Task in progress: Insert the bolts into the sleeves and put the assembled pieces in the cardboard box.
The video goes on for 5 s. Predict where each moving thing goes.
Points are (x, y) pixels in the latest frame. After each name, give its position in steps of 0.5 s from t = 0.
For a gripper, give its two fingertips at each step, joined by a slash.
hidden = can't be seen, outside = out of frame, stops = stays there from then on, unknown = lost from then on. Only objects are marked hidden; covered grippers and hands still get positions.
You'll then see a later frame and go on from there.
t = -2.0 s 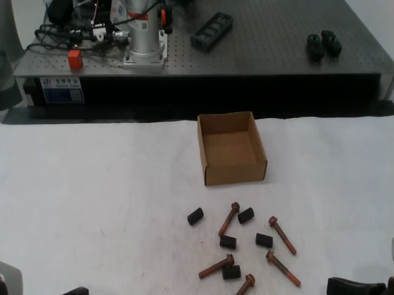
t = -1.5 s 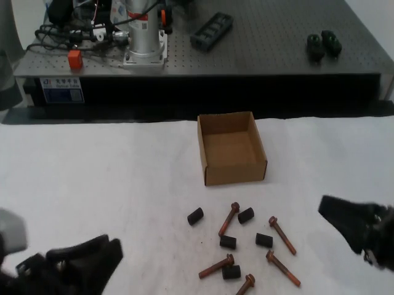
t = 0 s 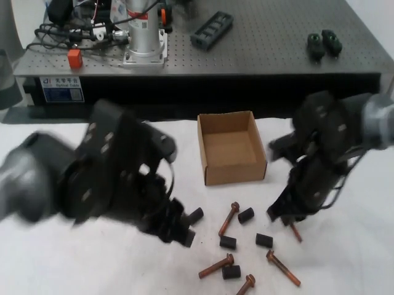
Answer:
rusty bolt: (290, 223) (308, 223) (326, 223) (326, 224) (326, 224) (317, 196) (290, 141) (247, 141) (234, 157) (234, 163) (233, 127)
black sleeve: (195, 216) (195, 216) (195, 216) (195, 216) (198, 216) (211, 197) (223, 189) (228, 197) (228, 201) (228, 198) (223, 149)
left gripper: (181, 237)/(183, 220) (189, 225)/(194, 211) (198, 213)/(204, 203) (197, 226)/(195, 212) (199, 223)/(196, 212) (214, 204)/(211, 194) (228, 206)/(225, 197) (231, 217)/(230, 207) (231, 221)/(230, 211) (231, 218)/(230, 208) (229, 165)/(227, 155)
right gripper: (286, 222)/(294, 217) (303, 221)/(312, 215) (320, 220)/(329, 213) (320, 221)/(329, 214) (320, 221)/(329, 214) (310, 192)/(316, 184) (286, 136)/(291, 125) (242, 136)/(248, 125) (229, 149)/(235, 138) (228, 155)/(234, 145) (252, 136)/(259, 125)

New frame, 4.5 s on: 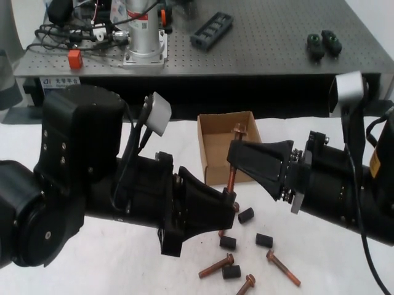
rusty bolt: (234, 163) (233, 127) (229, 90) (244, 117) (249, 147) stops
black sleeve: (228, 198) (223, 149) (228, 78) (246, 113) (249, 146) stops
rusty bolt: (283, 268) (283, 268) (283, 268) (283, 268) (283, 268) (283, 268) (284, 267) (286, 265) (321, 289) (326, 292) (330, 294)
rusty bolt: (217, 266) (217, 266) (217, 266) (217, 266) (217, 266) (217, 266) (217, 266) (217, 266) (217, 266) (219, 270) (221, 274)
left gripper: (231, 218)/(230, 208) (229, 165)/(227, 155) (233, 91)/(225, 86) (249, 116)/(240, 114) (251, 135)/(234, 136) (223, 64)/(204, 61) (201, 154)/(187, 153) (224, 237)/(208, 232) (220, 286)/(207, 272) (227, 290)/(217, 278) (233, 294)/(227, 284)
right gripper: (228, 155)/(234, 145) (252, 136)/(259, 125) (326, 141)/(332, 128) (327, 171)/(332, 159) (327, 176)/(332, 165) (298, 257)/(315, 261) (281, 274)/(295, 269) (283, 268)/(291, 263) (316, 289)/(325, 283) (320, 292)/(329, 286) (324, 294)/(333, 290)

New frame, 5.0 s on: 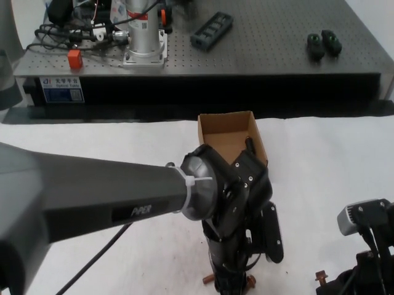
rusty bolt: (330, 294) (331, 294) (331, 294) (331, 294) (332, 294) (331, 294) (325, 290) (292, 168) (272, 138) (267, 154) (267, 159)
black sleeve: hidden hidden hidden hidden hidden hidden hidden (252, 232) (259, 208) (259, 199) (259, 195)
left gripper: (233, 294)/(227, 284) (235, 294)/(229, 283) (240, 294)/(234, 289) (240, 294)/(235, 294) (237, 294)/(233, 294) (235, 294)/(231, 294) (237, 294)/(234, 294) (253, 256)/(250, 248) (265, 224)/(263, 213) (265, 211)/(262, 202) (265, 207)/(262, 197)
right gripper: (324, 294)/(333, 290) (325, 294)/(334, 293) (325, 294)/(334, 293) (325, 294)/(334, 293) (325, 294)/(335, 294) (325, 294)/(334, 294) (316, 287)/(325, 281) (284, 164)/(291, 154) (264, 133)/(271, 120) (259, 148)/(265, 135) (259, 154)/(265, 141)

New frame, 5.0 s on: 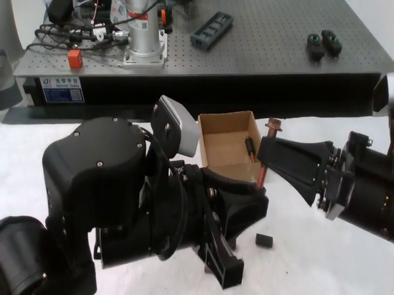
rusty bolt: (267, 159) (242, 130) (229, 113) (230, 142) (229, 155) stops
black sleeve: (259, 195) (241, 134) (230, 108) (231, 140) (230, 152) stops
black sleeve: (264, 240) (264, 240) (264, 240) (264, 240) hidden hidden hidden (345, 203) (348, 198) (307, 255) (280, 222)
left gripper: (265, 207)/(262, 197) (247, 141)/(240, 135) (234, 112)/(225, 110) (231, 118)/(217, 116) (215, 136)/(199, 132) (201, 169)/(187, 164) (236, 239)/(226, 237) (266, 294)/(260, 294) (265, 294)/(260, 294) (256, 142)/(252, 135) (259, 106)/(255, 98)
right gripper: (259, 154)/(265, 141) (287, 162)/(292, 149) (307, 227)/(310, 216) (292, 234)/(303, 229) (277, 242)/(290, 238) (272, 248)/(282, 239) (307, 232)/(315, 224) (339, 217)/(346, 209) (341, 213)/(348, 205) (302, 272)/(307, 263) (273, 241)/(277, 230)

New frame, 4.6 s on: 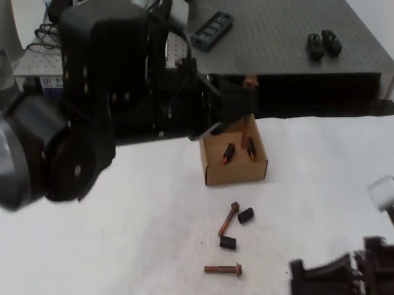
rusty bolt: (247, 111) (252, 114) (257, 117) (272, 119) (245, 116) (238, 131) hidden hidden hidden hidden hidden
black sleeve: (297, 269) (276, 210) (254, 152) (274, 111) (243, 108) (236, 125) hidden hidden hidden hidden hidden
rusty bolt: (223, 269) (223, 269) (223, 269) (223, 269) (223, 269) (224, 270) (223, 270) (203, 243) (159, 187) (141, 165) (158, 171)
black sleeve: (228, 242) (228, 242) (228, 242) (228, 242) (228, 242) hidden hidden (228, 242) (228, 242) (228, 245) (231, 234)
left gripper: (254, 103)/(250, 95) (260, 107)/(256, 99) (266, 111)/(262, 102) (277, 128)/(266, 117) (222, 243)/(214, 229) (228, 274)/(222, 260) (227, 276)/(223, 265) (208, 246)/(204, 237) (164, 189)/(158, 181) (146, 167)/(139, 159) (165, 165)/(158, 158)
right gripper: (292, 287)/(297, 277) (268, 229)/(272, 219) (244, 171)/(248, 160) (270, 125)/(275, 114) (238, 112)/(247, 108) (232, 129)/(243, 125) (236, 133)/(252, 127) (250, 129)/(265, 125) (233, 213)/(246, 205) (225, 252)/(235, 242) (229, 240)/(236, 232)

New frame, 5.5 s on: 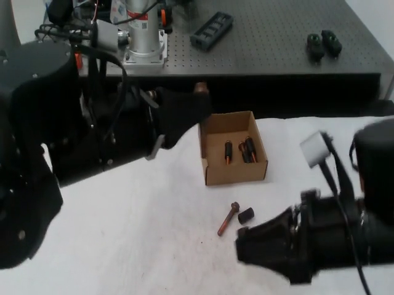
rusty bolt: (228, 153) (228, 153) (228, 153) (228, 153) (228, 153) hidden (228, 153) (228, 153) hidden (211, 157) (211, 157)
black sleeve: (228, 151) (228, 151) (228, 151) (228, 151) (228, 151) hidden (228, 151) (228, 151) hidden (209, 154) (209, 154)
rusty bolt: (202, 120) (223, 148) (224, 141) (225, 137) (231, 145) (243, 145) (252, 97) (242, 127) hidden (232, 154) (232, 154)
black sleeve: (244, 236) (225, 197) (226, 191) (228, 180) (231, 167) (244, 134) (251, 88) (241, 120) hidden (233, 151) (233, 151)
rusty bolt: (229, 219) (229, 219) (229, 219) (229, 219) (229, 219) (229, 219) (229, 219) (229, 219) (229, 219) (195, 202) (147, 211)
left gripper: (210, 106)/(205, 100) (231, 135)/(228, 126) (233, 127)/(229, 119) (234, 123)/(230, 115) (239, 133)/(234, 124) (244, 157)/(233, 146) (221, 199)/(210, 193) (236, 215)/(224, 210) (234, 221)/(226, 216) (199, 202)/(193, 197) (154, 205)/(145, 201)
right gripper: (237, 253)/(241, 243) (216, 213)/(219, 202) (217, 207)/(220, 196) (218, 195)/(222, 184) (221, 180)/(225, 169) (239, 140)/(243, 130) (245, 93)/(254, 87) (237, 128)/(247, 124) (236, 143)/(250, 139) (263, 128)/(280, 121) (249, 206)/(263, 194)

